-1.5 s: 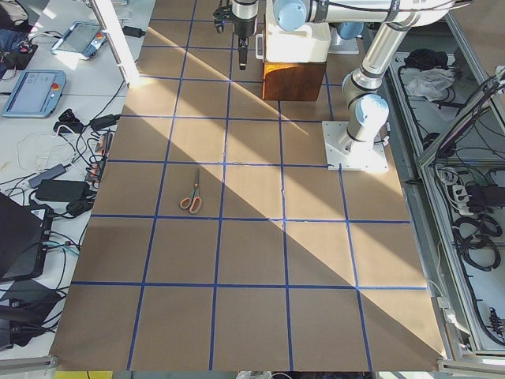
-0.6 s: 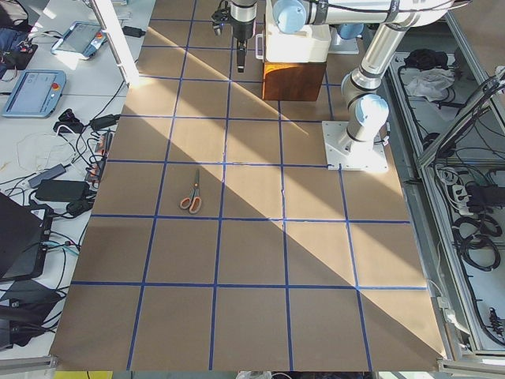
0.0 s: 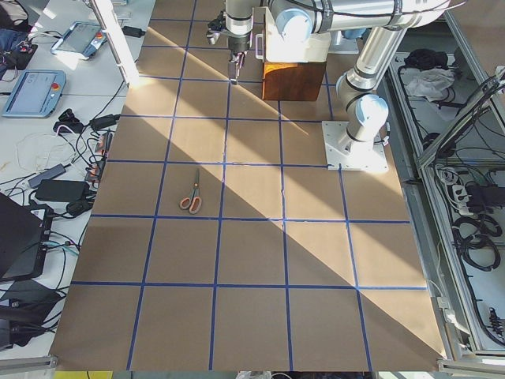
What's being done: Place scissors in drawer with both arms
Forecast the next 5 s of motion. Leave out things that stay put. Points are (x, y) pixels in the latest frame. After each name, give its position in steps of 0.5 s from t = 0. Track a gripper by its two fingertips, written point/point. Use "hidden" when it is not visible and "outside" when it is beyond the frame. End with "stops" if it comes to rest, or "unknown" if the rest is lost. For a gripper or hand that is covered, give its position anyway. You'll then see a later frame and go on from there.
robot's left gripper: (235, 85)/(241, 68) (227, 112)/(241, 96) (212, 137)/(234, 126) (199, 164)/(223, 159) (190, 179)/(214, 178) (185, 185)/(208, 187) (185, 188)/(206, 191) (186, 189)/(207, 192) (187, 190)/(207, 192) (189, 191)/(204, 193) (191, 191)/(200, 192)
robot's right gripper: (239, 22)/(230, 12) (250, 35)/(236, 29) (255, 37)/(238, 36) (257, 43)/(239, 46) (257, 44)/(240, 48) (259, 45)/(242, 49) (259, 48)/(241, 52) (259, 49)/(242, 54) (259, 51)/(241, 55) (256, 50)/(238, 54) (251, 51)/(233, 55)

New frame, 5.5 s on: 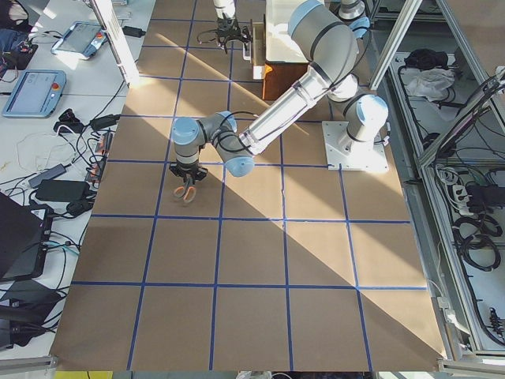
orange-handled scissors: (187, 184) (188, 175) (191, 155) (195, 139) (199, 129) (203, 120) (205, 113) (208, 106) (211, 99) (216, 89) (221, 78)
wooden drawer with white handle: (270, 51) (267, 51) (262, 51) (257, 51) (253, 51) (249, 51) (246, 52) stops
robot's left gripper: (187, 181)/(194, 182) (187, 173)/(195, 175) (191, 151)/(198, 153) (196, 134)/(203, 134) (199, 123)/(206, 124) (202, 116)/(210, 116) (204, 110)/(211, 110) (207, 103)/(215, 103) (210, 96)/(217, 96) (212, 92)/(220, 92) (217, 82)/(224, 82)
robot's right gripper: (247, 52)/(229, 54) (244, 50)/(226, 53) (238, 52)/(221, 54) (234, 52)/(217, 54) (229, 52)/(211, 54) (225, 52)/(207, 53) (222, 53)/(204, 53) (220, 53)/(202, 54) (220, 53)/(203, 54) (221, 45)/(203, 45) (225, 30)/(206, 29)

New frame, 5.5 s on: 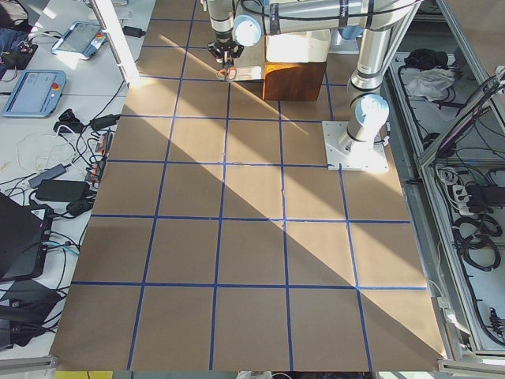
orange-handled scissors: (227, 66) (235, 59) (243, 52) (246, 50) (245, 54) (245, 60) stops
robot's left gripper: (225, 66)/(233, 65) (235, 55)/(242, 54) (244, 48)/(251, 47) (244, 50)/(251, 49) (244, 52)/(250, 52) (242, 52)/(251, 51) (239, 45)/(252, 42) (229, 36)/(241, 29) (219, 47)/(229, 32) (216, 74)/(221, 57) (224, 86)/(225, 68)
robot's right gripper: (223, 18)/(207, 13) (219, 6)/outside outside outside stops

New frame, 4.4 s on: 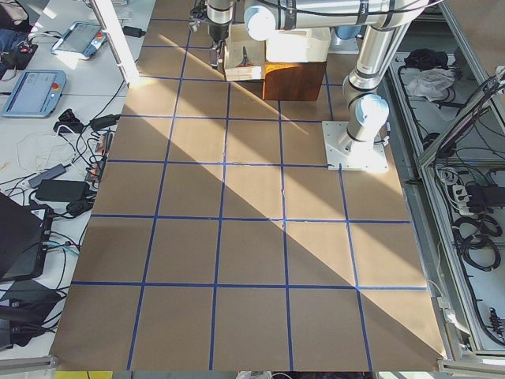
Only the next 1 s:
robot's left gripper: (216, 70)/(221, 53) (222, 85)/(224, 68) (227, 84)/(229, 67)

